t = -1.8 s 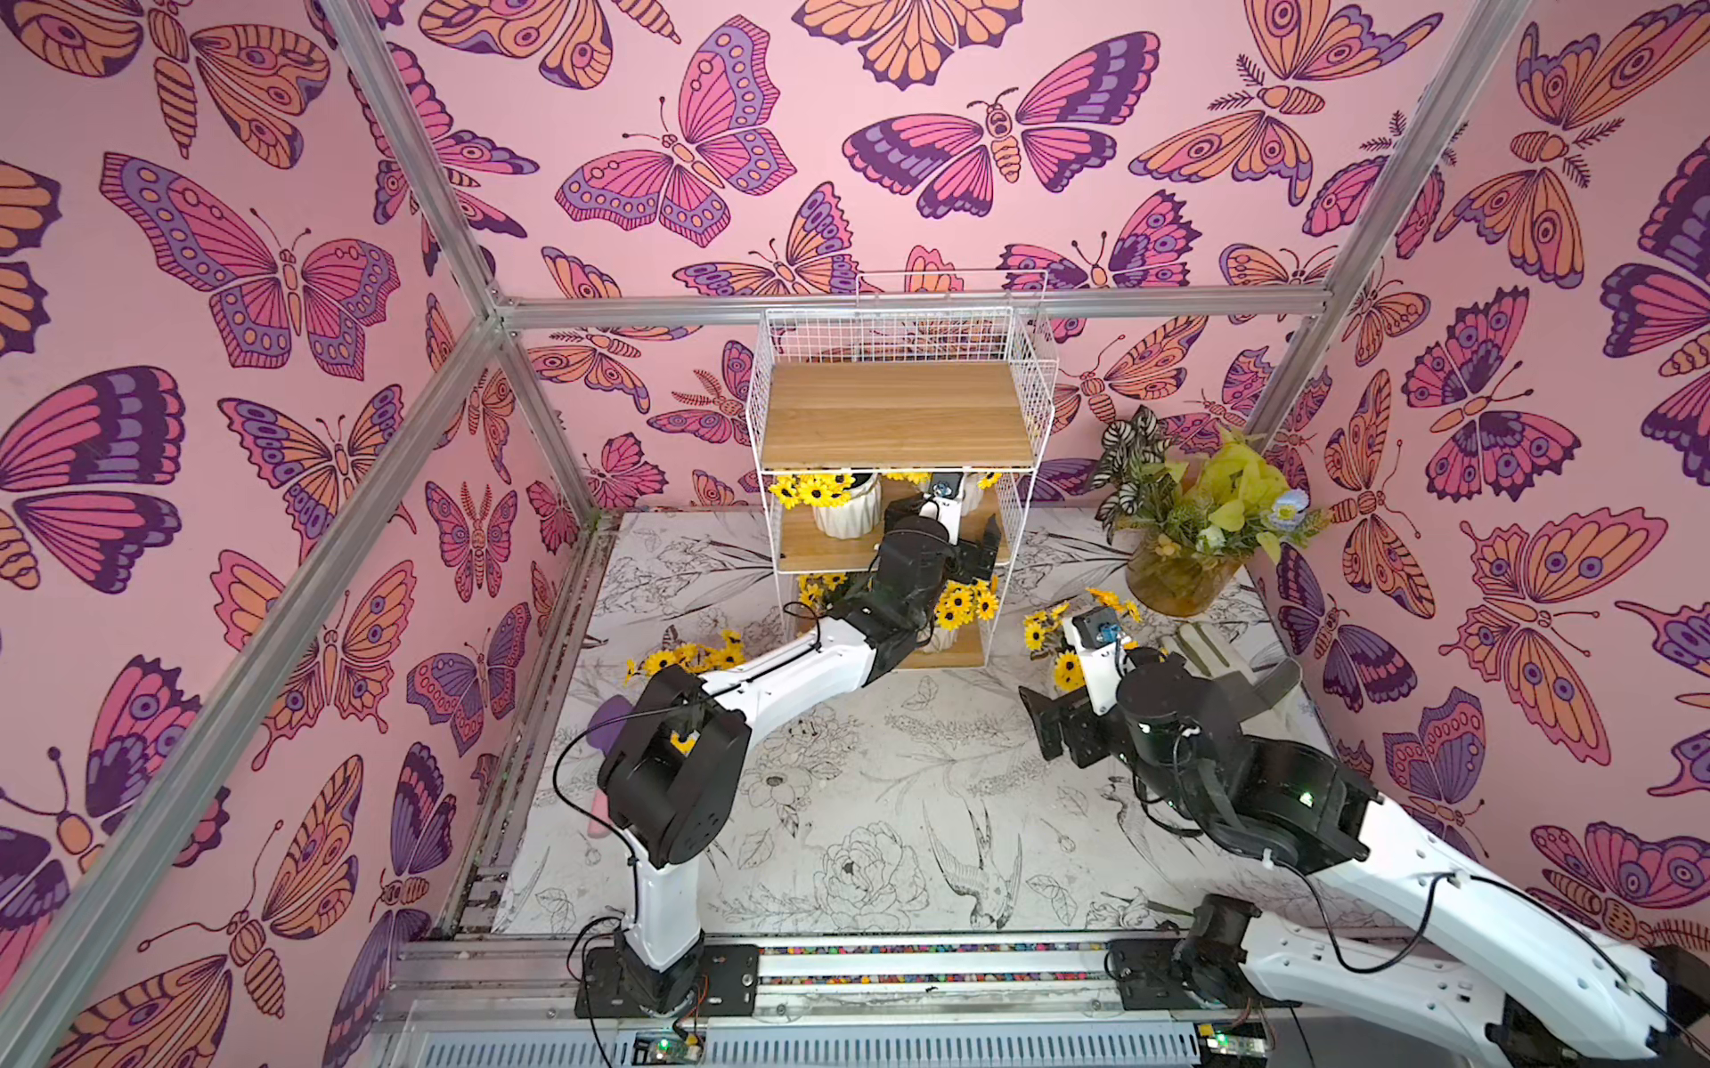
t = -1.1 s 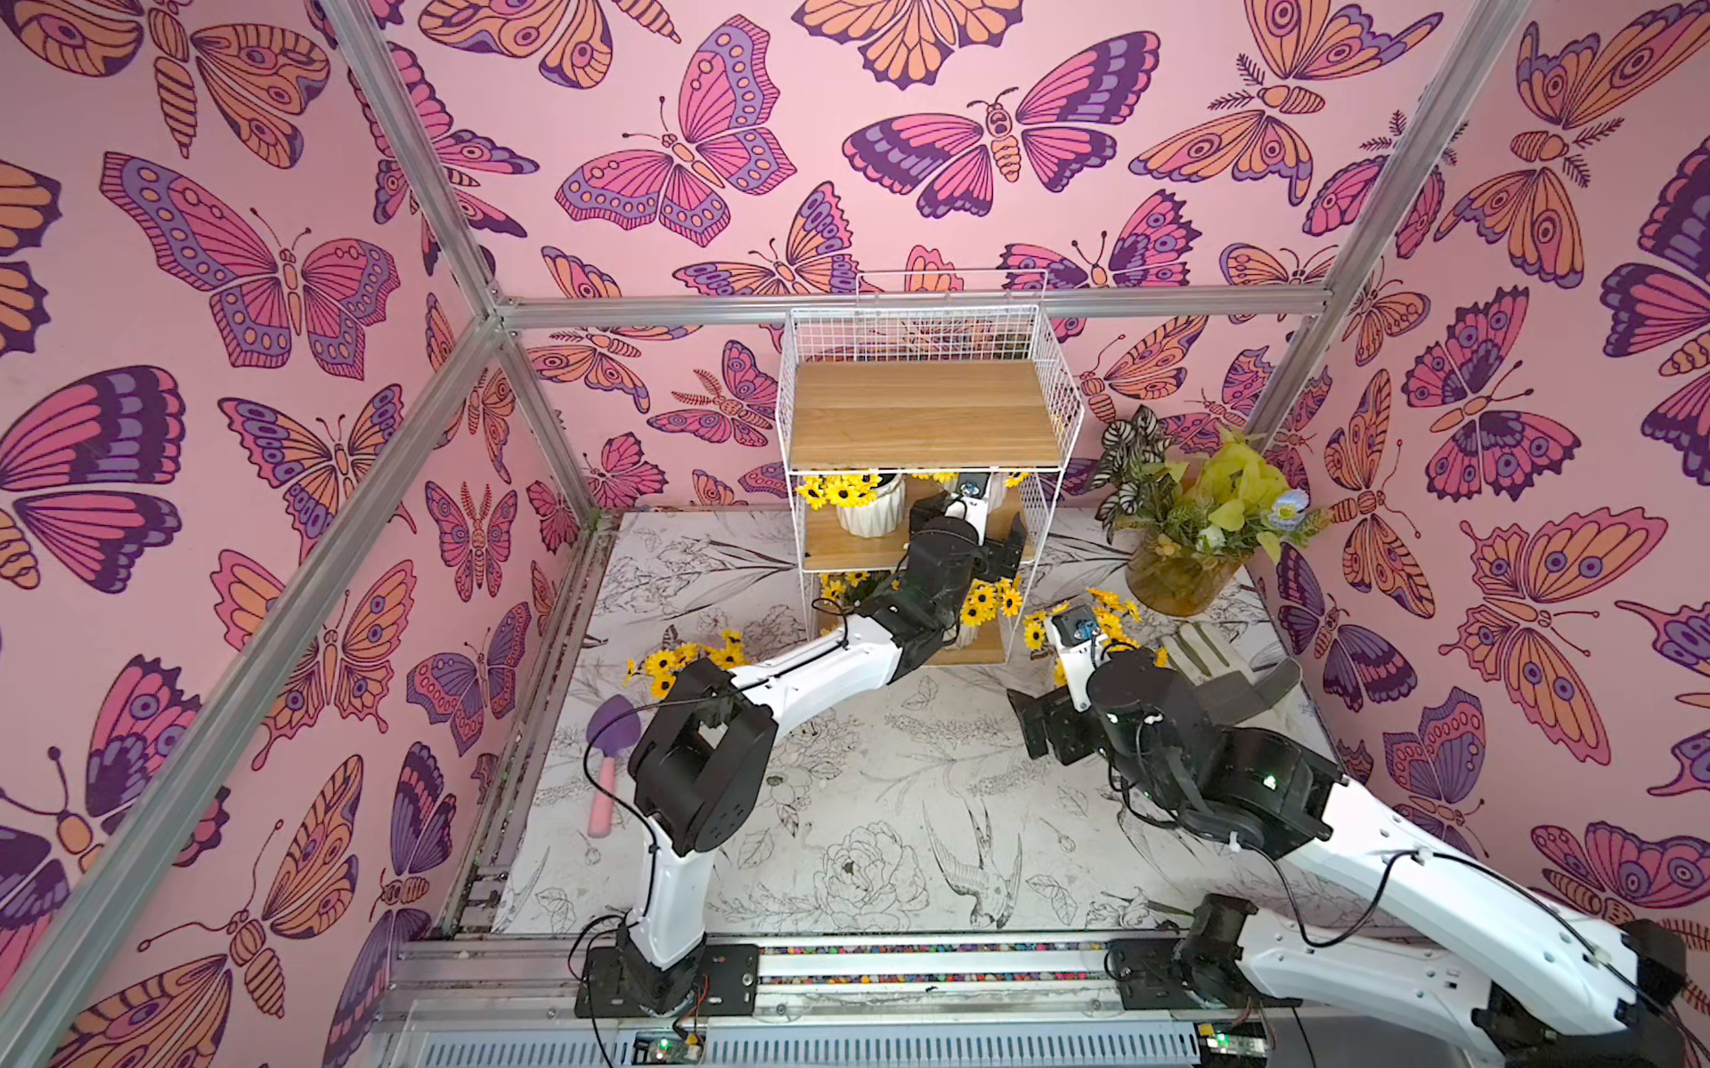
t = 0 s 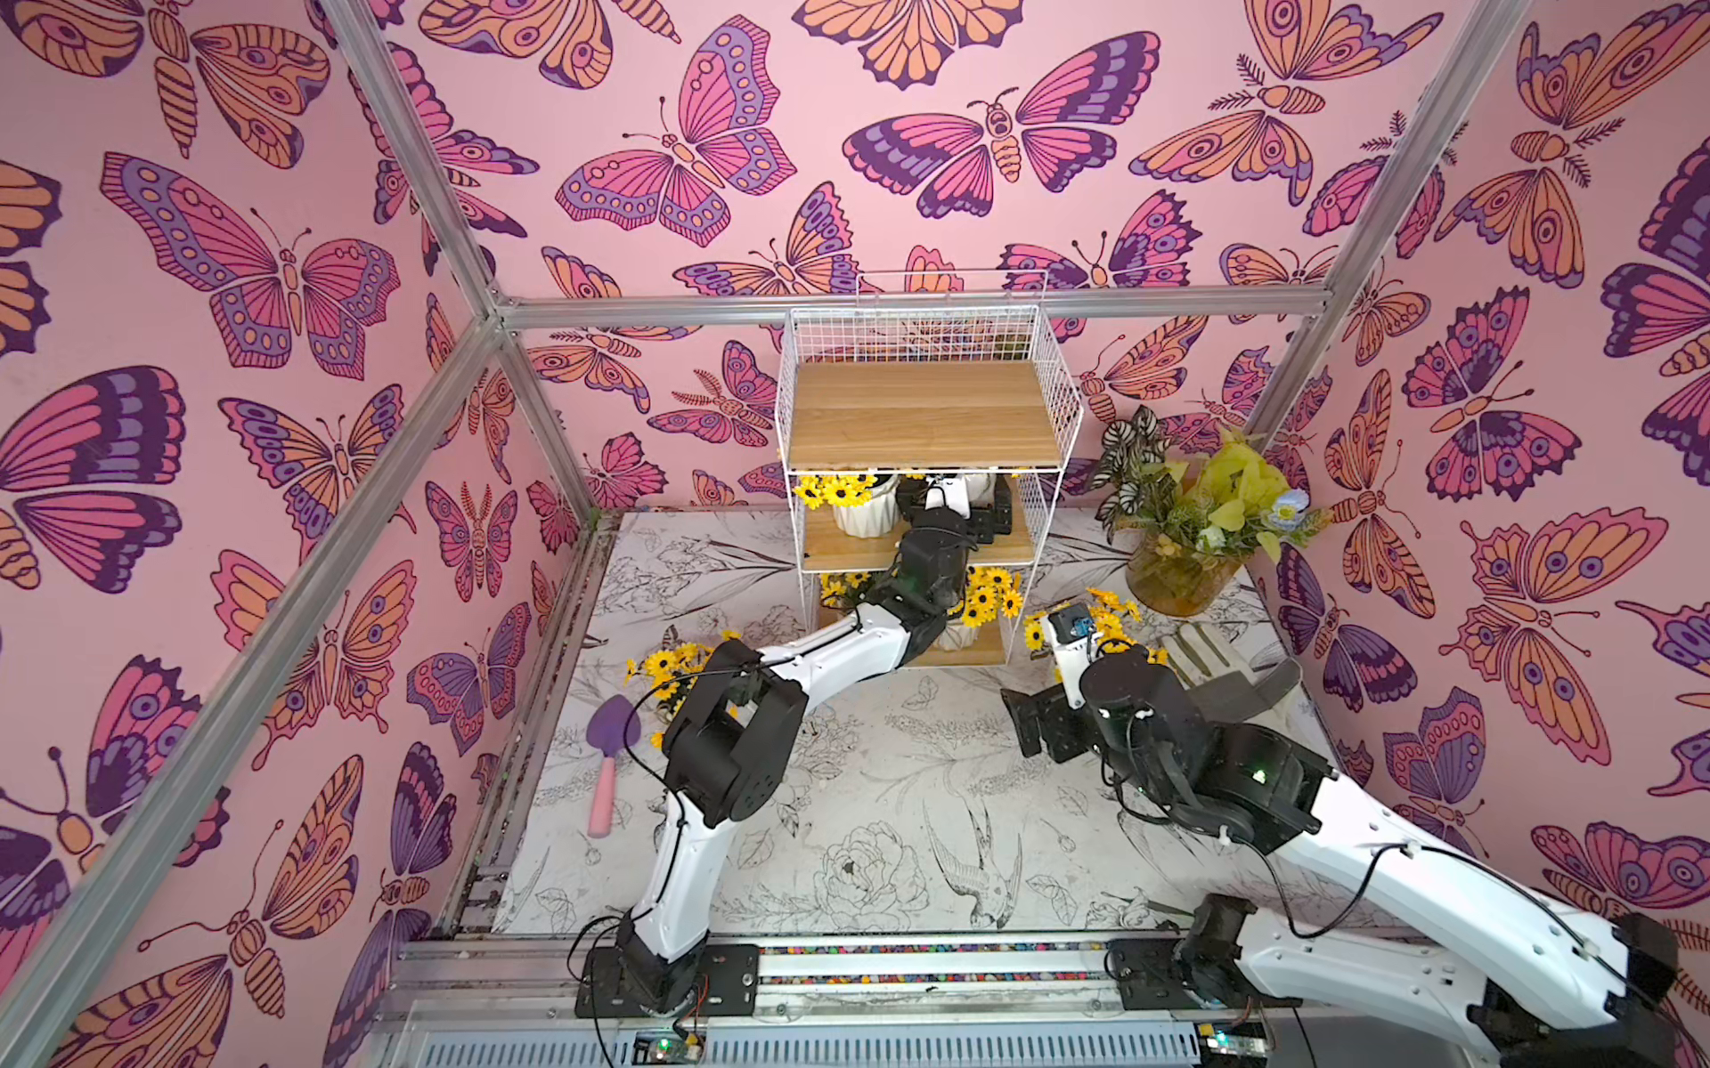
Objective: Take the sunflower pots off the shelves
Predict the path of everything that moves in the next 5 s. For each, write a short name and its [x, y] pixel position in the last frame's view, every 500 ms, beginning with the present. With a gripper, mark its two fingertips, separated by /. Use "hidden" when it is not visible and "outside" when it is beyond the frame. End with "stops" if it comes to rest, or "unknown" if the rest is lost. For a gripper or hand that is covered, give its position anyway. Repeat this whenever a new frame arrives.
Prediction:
sunflower pot: [967, 483] [967, 481] hidden hidden hidden [972, 494] [967, 510] [970, 515] [968, 520] [966, 527] [961, 545]
robot's left gripper: [932, 466]/[1002, 469] [940, 457]/[1009, 461] [950, 450]/[1016, 461] [958, 445]/[1024, 459] [960, 446]/[1022, 461] [955, 470]/[1016, 490] [946, 500]/[1008, 524] [950, 503]/[1011, 530] [949, 503]/[1010, 533] [946, 503]/[1010, 531] [943, 528]/[1008, 559]
robot's right gripper: [1005, 693]/[1077, 665] [1006, 692]/[1078, 665] [1001, 693]/[1073, 666] [1001, 696]/[1073, 671] [1000, 699]/[1071, 674] [1006, 691]/[1079, 670] [1013, 678]/[1087, 660] [1014, 670]/[1088, 654] [1012, 664]/[1085, 649] [1021, 626]/[1094, 617] [1027, 605]/[1100, 598]

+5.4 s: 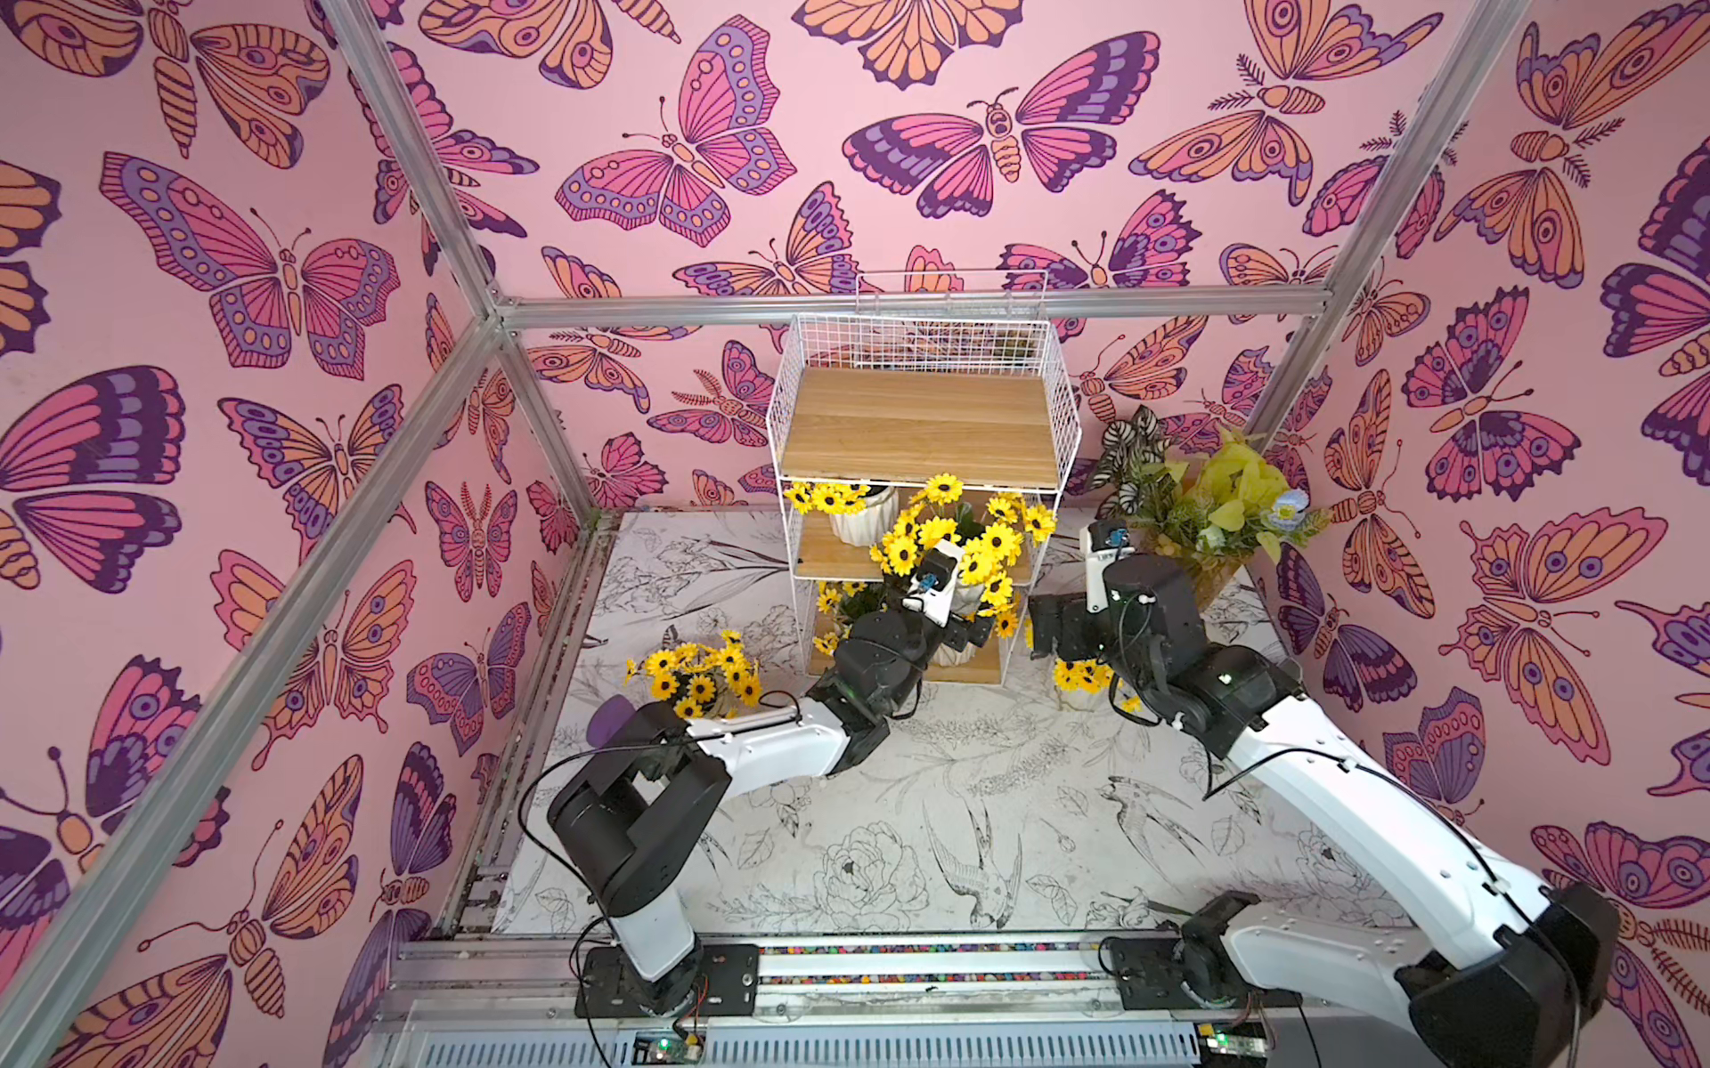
sunflower pot: [959, 555] [962, 584] [966, 647] [1002, 706] [1047, 727] [1089, 740] [1108, 746] [1108, 751] stops
robot's left gripper: [938, 543]/[1003, 577] [938, 562]/[1003, 601] [941, 645]/[994, 691] [978, 693]/[1025, 746] [1032, 736]/[1070, 795] [1080, 734]/[1113, 791] [1096, 735]/[1129, 795] [1083, 744]/[1115, 804] [1095, 727]/[1118, 789] [1076, 728]/[1099, 792] [1060, 728]/[1083, 790]
robot's right gripper: [1035, 600]/[1109, 594] [1041, 596]/[1115, 591] [1049, 600]/[1124, 594] [1085, 597]/[1164, 595] [1130, 604]/[1216, 607] [1138, 614]/[1225, 617] [1138, 618]/[1226, 621] [1117, 624]/[1199, 623] [1108, 626]/[1189, 623] [1098, 626]/[1178, 622] [1082, 612]/[1159, 607]

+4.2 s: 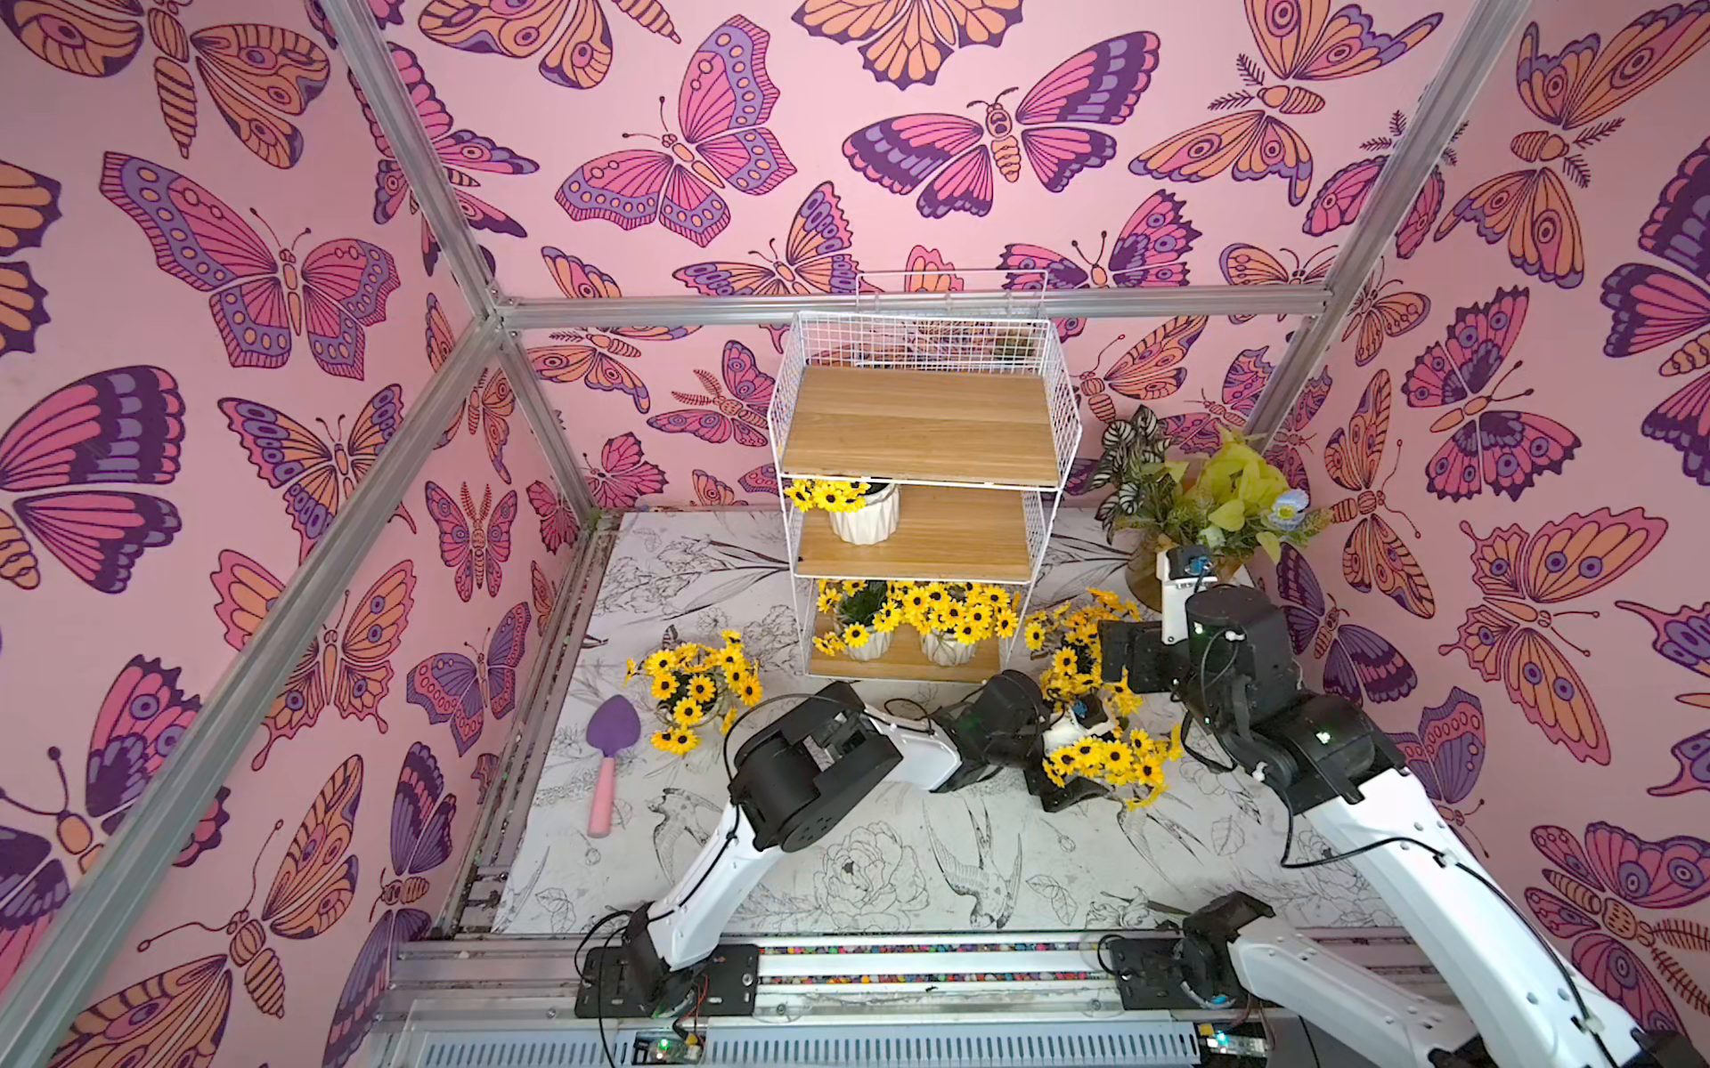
robot's left gripper: [1087, 730]/[1108, 794] [1074, 729]/[1097, 792] [1062, 715]/[1086, 778] [1053, 701]/[1080, 768] [975, 702]/[1013, 772] [860, 671]/[923, 727] [803, 663]/[877, 705] [795, 665]/[870, 704] [794, 667]/[868, 705] [786, 665]/[862, 700] [767, 662]/[846, 692]
robot's right gripper: [1106, 626]/[1187, 623] [1087, 624]/[1165, 620] [1079, 612]/[1156, 605] [1061, 601]/[1134, 593] [958, 607]/[1022, 576] [897, 599]/[956, 563] [854, 561]/[912, 528] [832, 529]/[891, 499] [819, 505]/[880, 477] stops

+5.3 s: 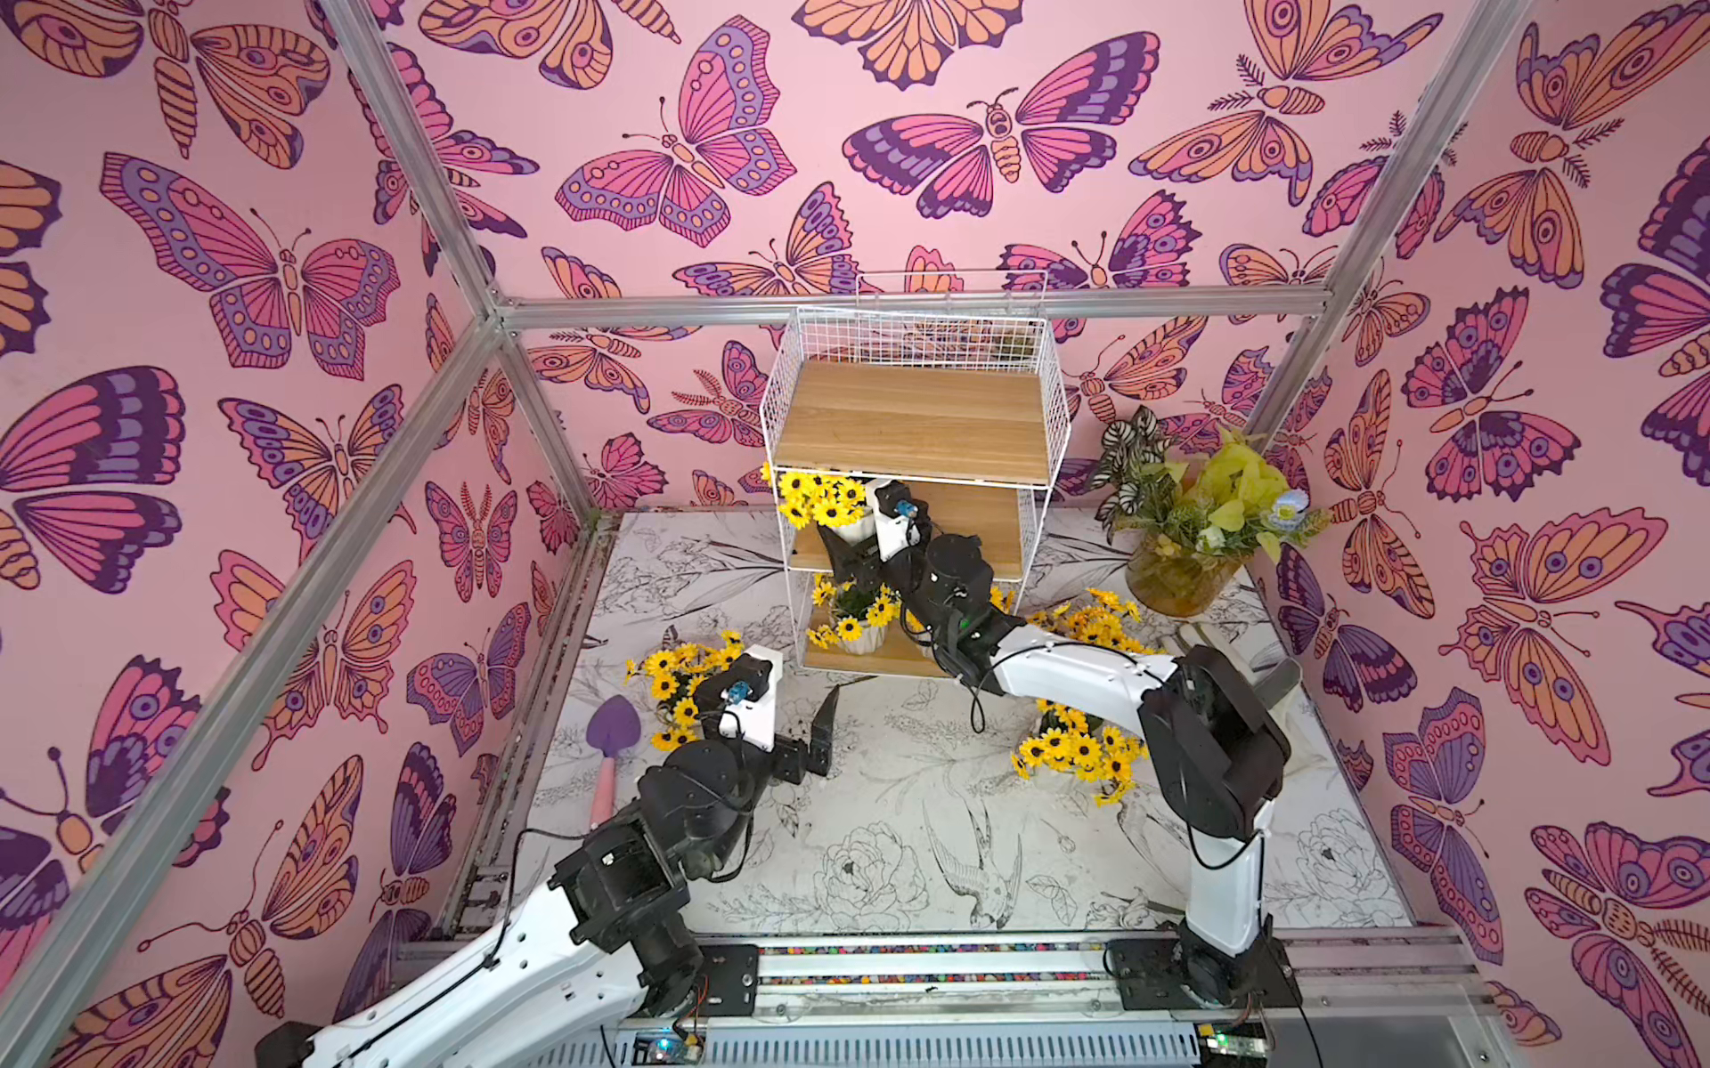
sunflower pot: [831, 505] [832, 522] [833, 539] [804, 612] [768, 679] [734, 732] [711, 753] [698, 760] stops
robot's left gripper: [755, 659]/[835, 685] [739, 651]/[823, 671] [705, 650]/[793, 662] [652, 657]/[746, 657] [619, 667]/[715, 660] [603, 672]/[699, 660] [610, 671]/[706, 660] [624, 674]/[718, 665] [629, 673]/[722, 665] [643, 670]/[736, 667] [695, 654]/[783, 660]
robot's right gripper: [825, 521]/[881, 492] [826, 540]/[881, 507] [815, 567]/[868, 529] [793, 638]/[841, 591] [764, 729]/[806, 674] [735, 782]/[773, 729] [704, 794]/[741, 740] [685, 794]/[722, 739] [703, 812]/[742, 754] [753, 830]/[791, 771] [833, 796]/[887, 743]

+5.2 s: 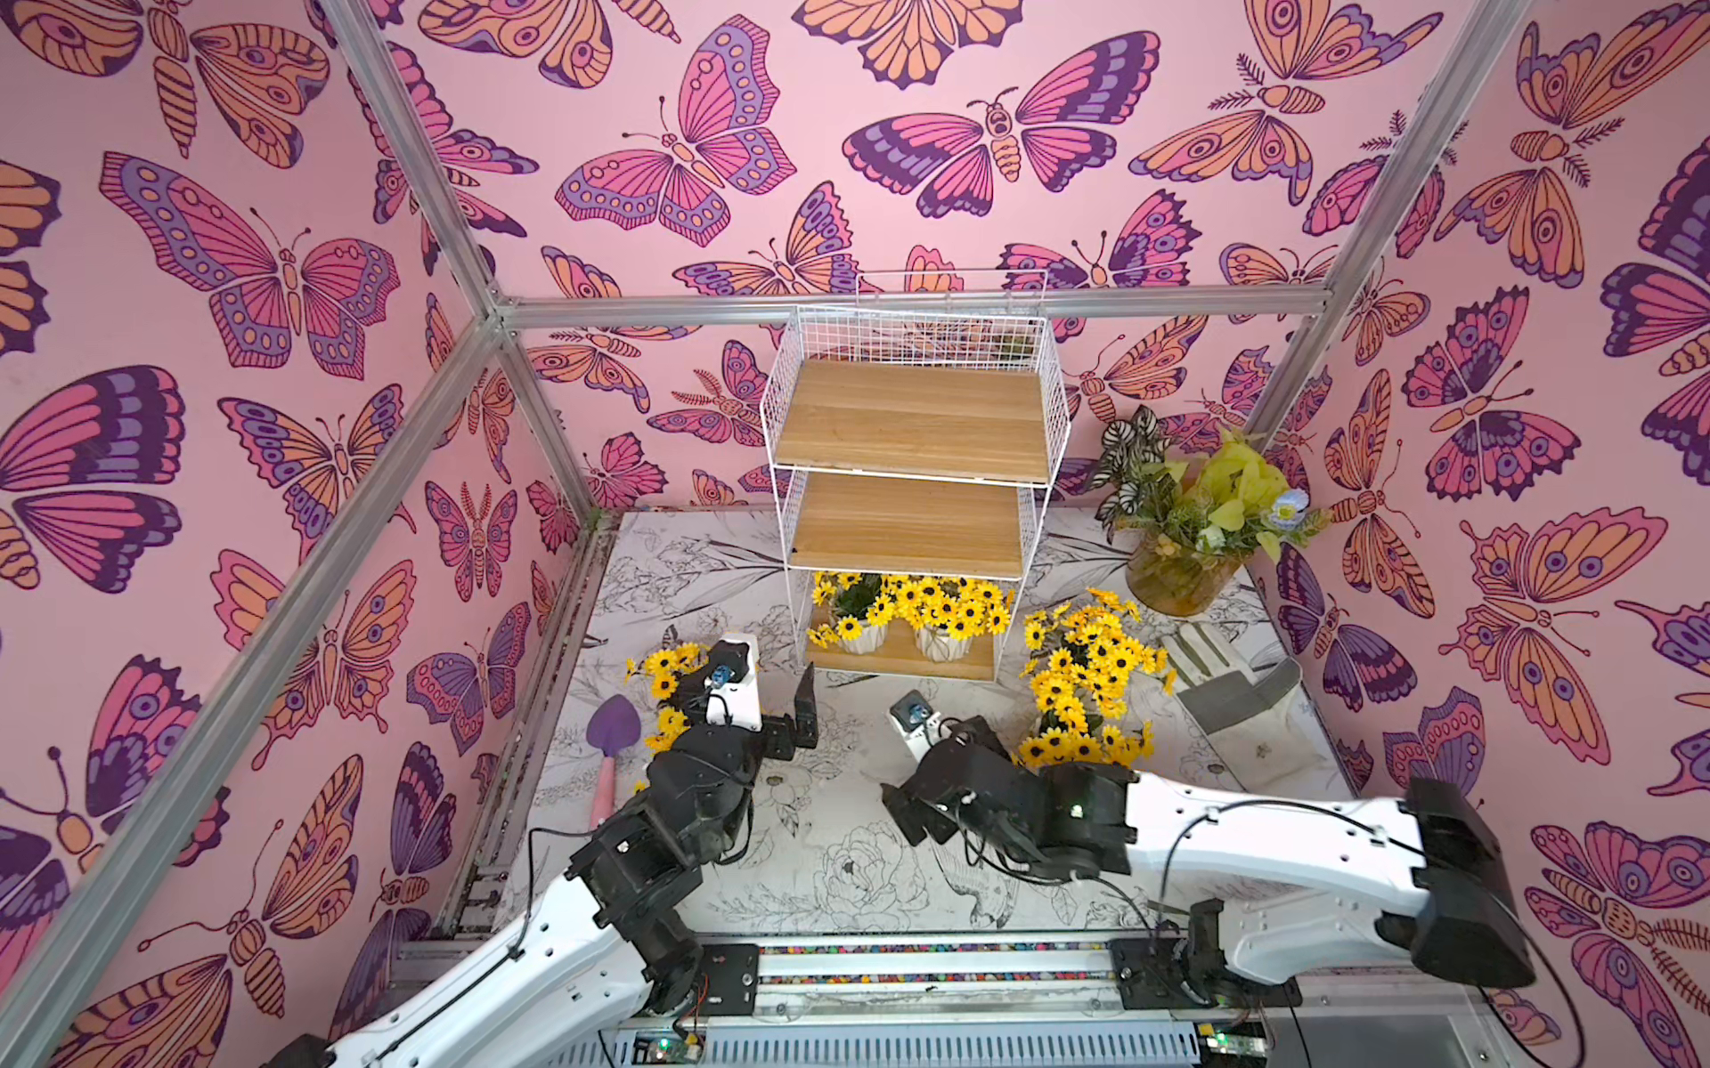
sunflower pot: [951, 614] [951, 614] [951, 614] [953, 614] [957, 613] [957, 609] [959, 604] [959, 603] [959, 614] [958, 638] [954, 678]
robot's left gripper: [727, 654]/[809, 664] [822, 656]/[888, 676] [890, 658]/[947, 682] [924, 621]/[981, 645] [931, 614]/[988, 637] [934, 603]/[992, 623] [940, 597]/[997, 616] [946, 595]/[998, 612] [946, 604]/[997, 624] [947, 630]/[996, 655] [935, 663]/[984, 692]
robot's right gripper: [882, 785]/[943, 736] [983, 747]/[1057, 706] [1003, 735]/[1081, 700] [1027, 728]/[1108, 698] stops

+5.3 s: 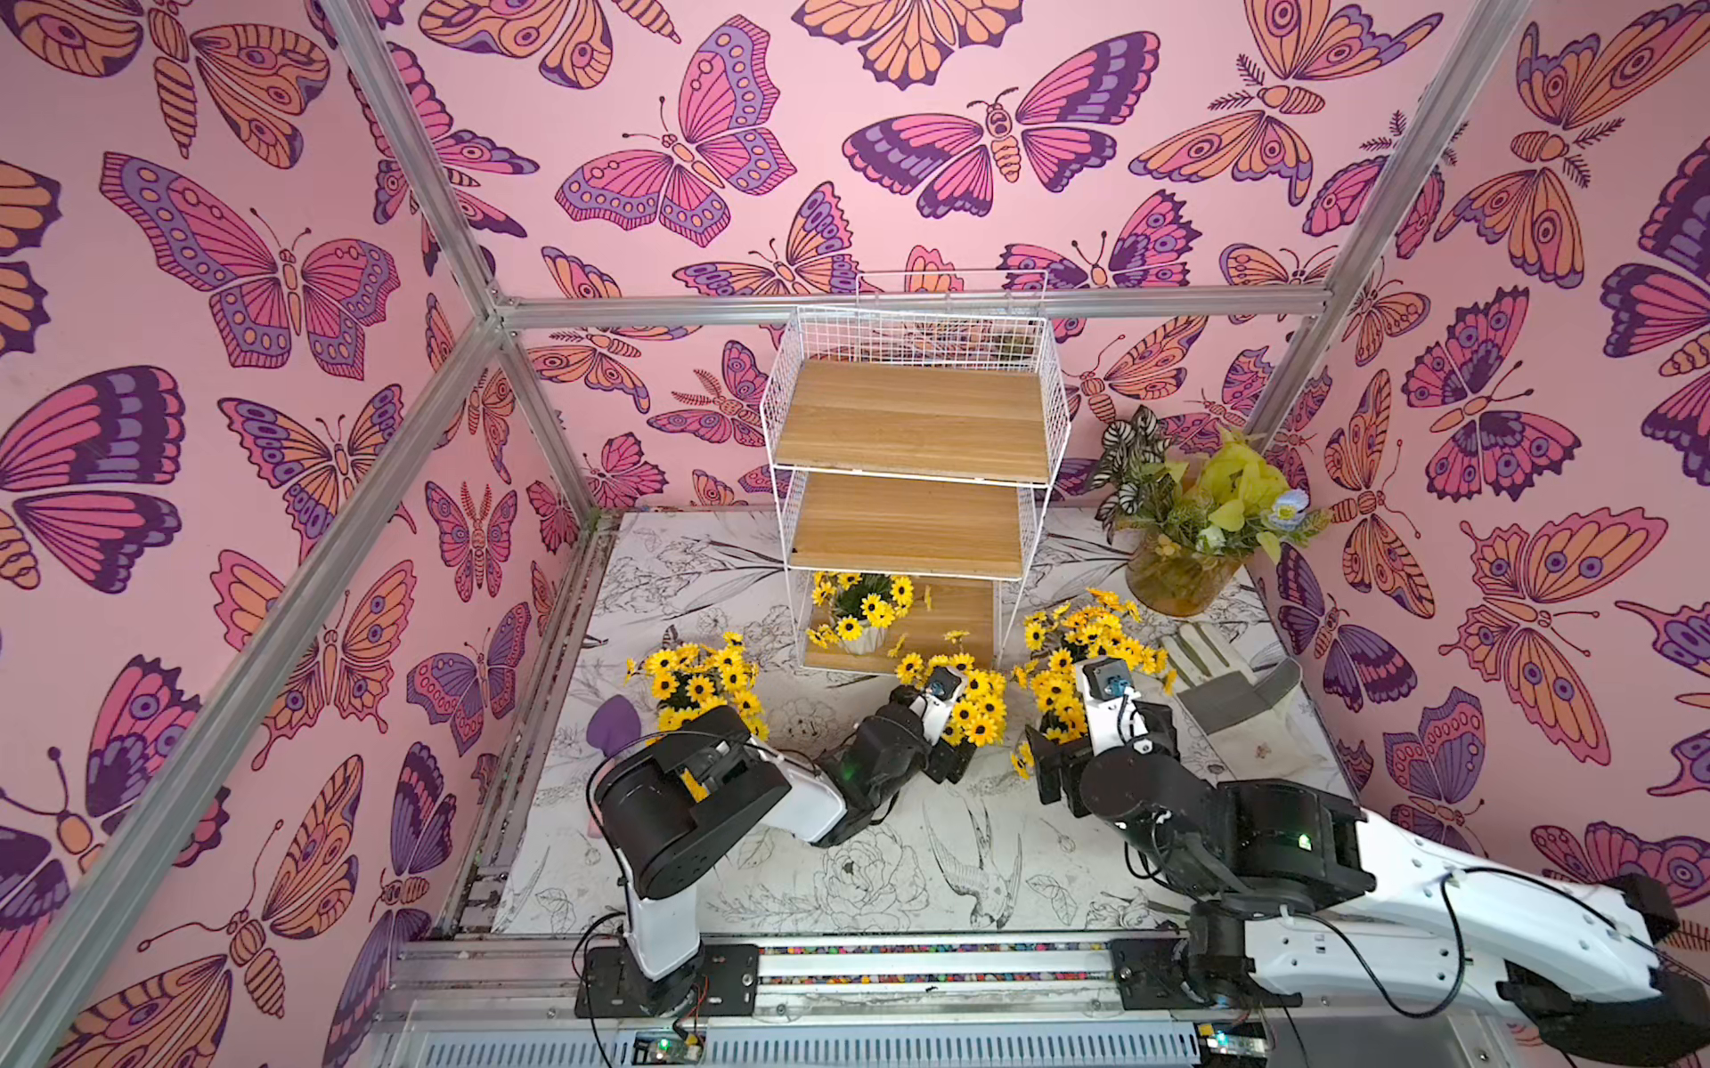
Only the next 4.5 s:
sunflower pot: [951, 702] [972, 737] [978, 766] [997, 790] [1010, 801] stops
robot's left gripper: [938, 690]/[984, 725] [956, 706]/[1002, 753] [967, 739]/[1009, 791] [985, 771]/[1022, 825] [992, 768]/[1033, 835] [976, 768]/[1017, 837] [875, 741]/[933, 797] [799, 746]/[867, 784] [762, 744]/[833, 775] [752, 749]/[823, 780]
robot's right gripper: [1028, 730]/[1109, 706] [1047, 716]/[1130, 698] [1075, 703]/[1163, 688] [1074, 700]/[1163, 684] [1044, 693]/[1128, 674] [1000, 691]/[1078, 665] [912, 674]/[979, 644] [855, 674]/[915, 645] [823, 668]/[880, 644] [826, 645]/[884, 628]

